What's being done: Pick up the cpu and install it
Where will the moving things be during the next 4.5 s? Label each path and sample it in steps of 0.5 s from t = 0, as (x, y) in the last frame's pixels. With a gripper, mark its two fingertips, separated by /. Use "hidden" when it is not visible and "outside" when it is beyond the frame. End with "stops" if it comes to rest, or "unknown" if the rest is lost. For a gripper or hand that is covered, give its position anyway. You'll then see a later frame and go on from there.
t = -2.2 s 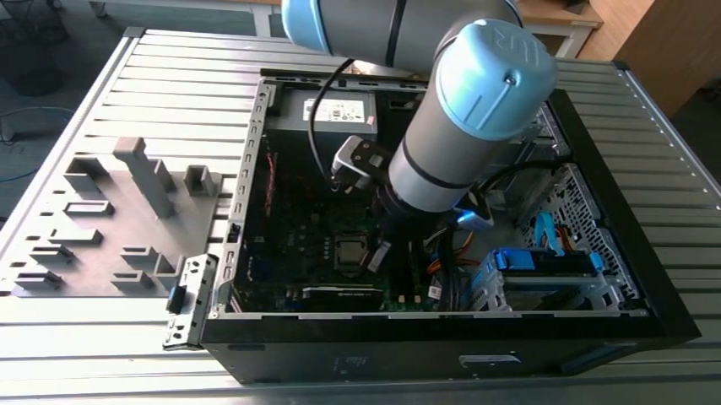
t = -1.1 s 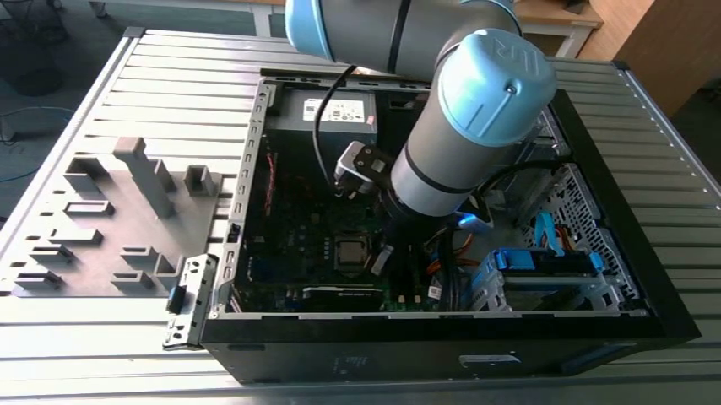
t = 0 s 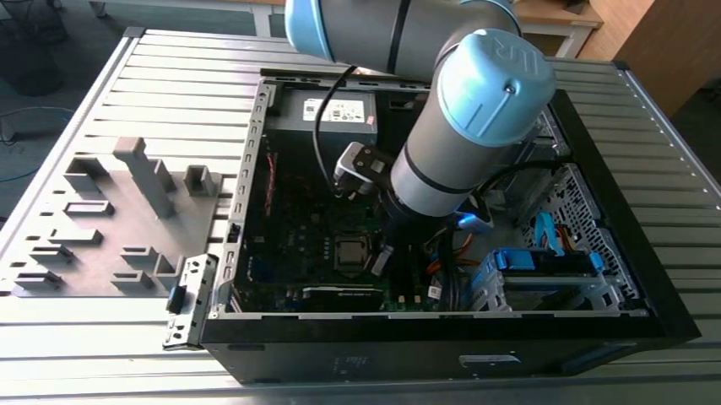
gripper: (376, 266)/(376, 266) (377, 264)/(376, 264) (378, 259)/(378, 259) (379, 253)/(379, 254) (377, 249)/(377, 249) (371, 243)/(371, 243) (359, 241)/(359, 242) (352, 239)/(352, 240) (352, 237)/(352, 238) (352, 233)/(352, 233)

